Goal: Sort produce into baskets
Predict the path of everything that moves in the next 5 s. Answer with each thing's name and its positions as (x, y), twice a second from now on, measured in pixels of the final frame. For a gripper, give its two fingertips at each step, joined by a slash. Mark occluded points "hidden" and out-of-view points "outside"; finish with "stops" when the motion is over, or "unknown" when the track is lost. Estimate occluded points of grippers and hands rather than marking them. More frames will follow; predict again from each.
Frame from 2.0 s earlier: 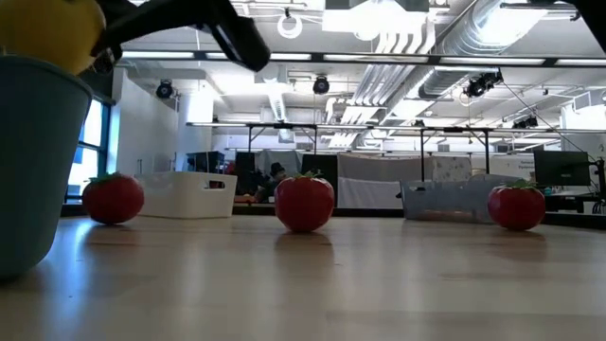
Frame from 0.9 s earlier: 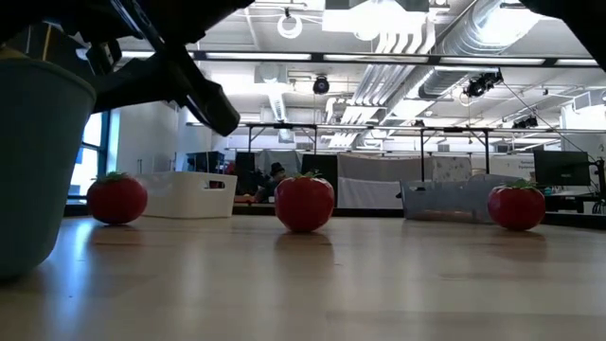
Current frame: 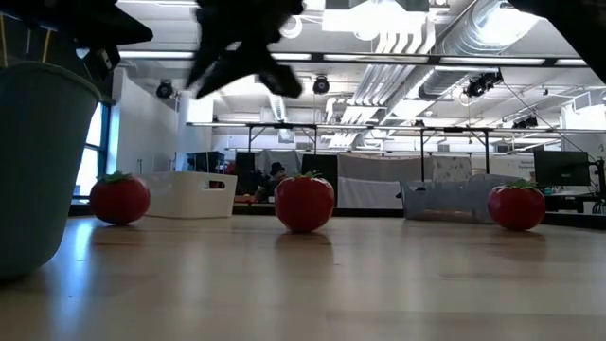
red tomato: (304, 203) (304, 203) (306, 203) (311, 204) (315, 204) (311, 200) (271, 181) (210, 153) (209, 138) (216, 154) (218, 160)
robot's left gripper: (153, 37)/(153, 37) (154, 55)/(154, 55) (153, 61)/(153, 61) (152, 54)/(152, 54) (155, 60)/(155, 60) (156, 70)/(156, 70) (152, 78)/(152, 78) (145, 61)/(145, 61) stops
robot's right gripper: (184, 88)/(191, 96) (312, 116)/(323, 127) (289, 156)/(316, 171) (283, 189)/(313, 198) (293, 202)/(319, 207) (301, 204)/(317, 208) (251, 177)/(270, 186) (192, 128)/(211, 145) (201, 117)/(218, 131) (209, 143)/(224, 156) (210, 146)/(226, 158)

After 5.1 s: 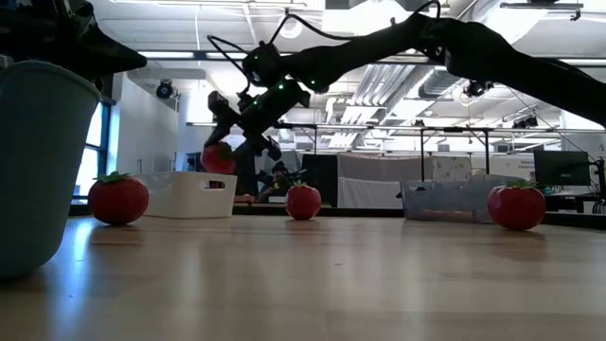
red tomato: (219, 160) (207, 174) (214, 181) (214, 196) stops
red tomato: (303, 202) (303, 202) (303, 202) (303, 202) (303, 202) (303, 202) (302, 202) (301, 202) (294, 202) stops
robot's left gripper: (147, 63)/(147, 63) (147, 63)/(147, 63) (147, 63)/(147, 63) (148, 64)/(148, 64) (148, 65)/(148, 65) (146, 58)/(146, 58) (151, 50)/(151, 50) stops
robot's right gripper: (210, 146)/(225, 158) (197, 160)/(214, 170) (201, 164)/(223, 175) (201, 166)/(225, 179) (211, 130)/(229, 140) (300, 160)/(302, 161) (290, 167)/(311, 173) (291, 189)/(315, 196) (289, 190)/(304, 195) (289, 187)/(296, 189) (291, 187)/(294, 189)

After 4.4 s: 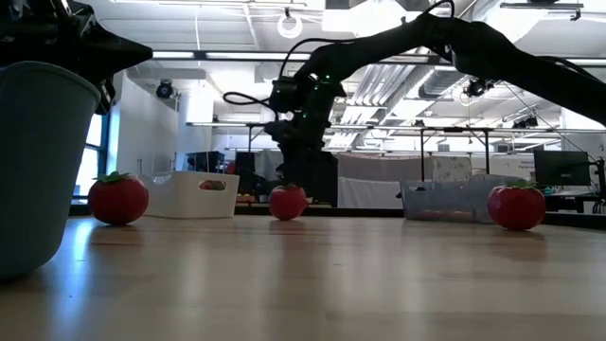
red tomato: (288, 202) (289, 202) (291, 202) (283, 184) (254, 153) (216, 126) (197, 124) (187, 145) (185, 163) (189, 175) (188, 178)
robot's left gripper: (152, 54)/(152, 54) (152, 54)/(152, 54) (153, 55)/(153, 55) (153, 55)/(153, 55) (153, 55)/(153, 55) (154, 55)/(154, 55) (151, 34)/(151, 34) stops
robot's right gripper: (288, 186)/(295, 189) (289, 187)/(296, 190) (291, 188)/(291, 188) (283, 168)/(283, 168) (263, 135)/(263, 135) (222, 100)/(222, 100) (207, 101)/(207, 101) (195, 128)/(195, 128) (192, 138)/(192, 138) (188, 149)/(188, 149) (182, 145)/(193, 155)

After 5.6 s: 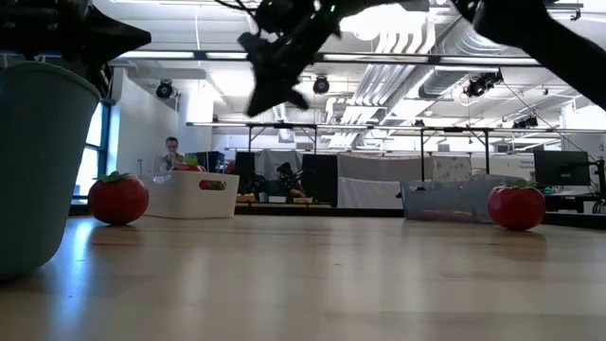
red tomato: (516, 207) (516, 207) (516, 207) (516, 207) (516, 207) (513, 205) (505, 201) (363, 152) (240, 121) (223, 132) (211, 146)
robot's left gripper: (151, 38)/(151, 38) (150, 38)/(150, 38) (149, 38)/(149, 38) (149, 44)/(149, 44) (151, 52)/(149, 45) (151, 53)/(149, 45) (150, 54)/(148, 48) (147, 44)/(147, 44) (146, 82)/(146, 82) (139, 106)/(139, 106) (139, 106)/(139, 106)
robot's right gripper: (243, 113)/(244, 114) (341, 90)/(341, 90) (446, 116)/(446, 116) (497, 138)/(514, 140) (500, 187)/(523, 176) (500, 211)/(525, 201) (510, 212)/(528, 207) (362, 159)/(382, 168) (232, 121)/(251, 134) (212, 128)/(228, 144) (198, 138)/(213, 154)

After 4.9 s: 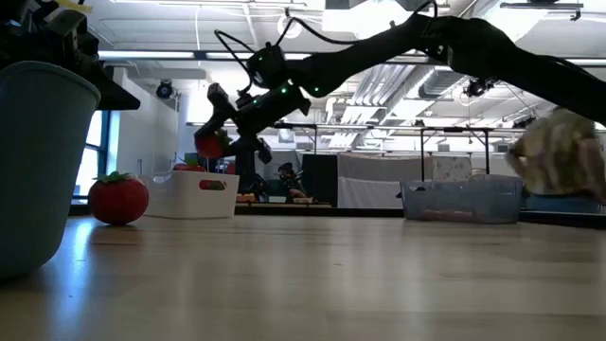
red tomato: (212, 144) (207, 152) (209, 164) (206, 163) (201, 157) hidden hidden hidden hidden hidden hidden
robot's left gripper: (139, 106)/(139, 106) (139, 106)/(139, 106) (140, 106)/(140, 106) (140, 106)/(140, 106) (140, 105)/(140, 104) (140, 104)/(141, 100) (140, 104)/(140, 100) (137, 99)/(137, 99) (135, 110)/(135, 110) (137, 109)/(137, 109) (102, 129)/(105, 121)
robot's right gripper: (201, 137)/(216, 153) (196, 147)/(211, 163) (194, 155)/(212, 173) (192, 153)/(210, 174) (188, 146)/(206, 168) (187, 145)/(210, 170) (203, 133)/(209, 139) (196, 145)/(196, 145) (252, 135)/(252, 135) (309, 147)/(309, 147) (314, 154)/(314, 154)

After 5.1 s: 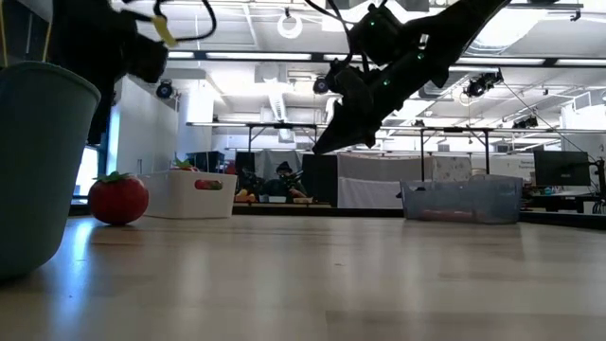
red tomato: (118, 199) (119, 199) (120, 199) (130, 198) (140, 198) (158, 177) (175, 155) (189, 138) hidden hidden hidden
robot's left gripper: (98, 141)/(104, 132) (94, 175)/(107, 174) (106, 178)/(117, 180) (103, 190)/(108, 192) (110, 191)/(110, 191) (133, 161)/(133, 161) (164, 137)/(164, 137) (188, 121)/(188, 121) (195, 148)/(195, 148) (186, 166)/(186, 166) (189, 136)/(192, 136)
robot's right gripper: (314, 154)/(314, 154) (314, 153)/(314, 153) (315, 155)/(315, 155) (315, 155)/(315, 155) (315, 155)/(315, 155) (315, 155)/(315, 155) (315, 155)/(315, 155) (314, 153)/(314, 153) (316, 156)/(316, 156) (318, 157)/(318, 157) (306, 142)/(306, 142)

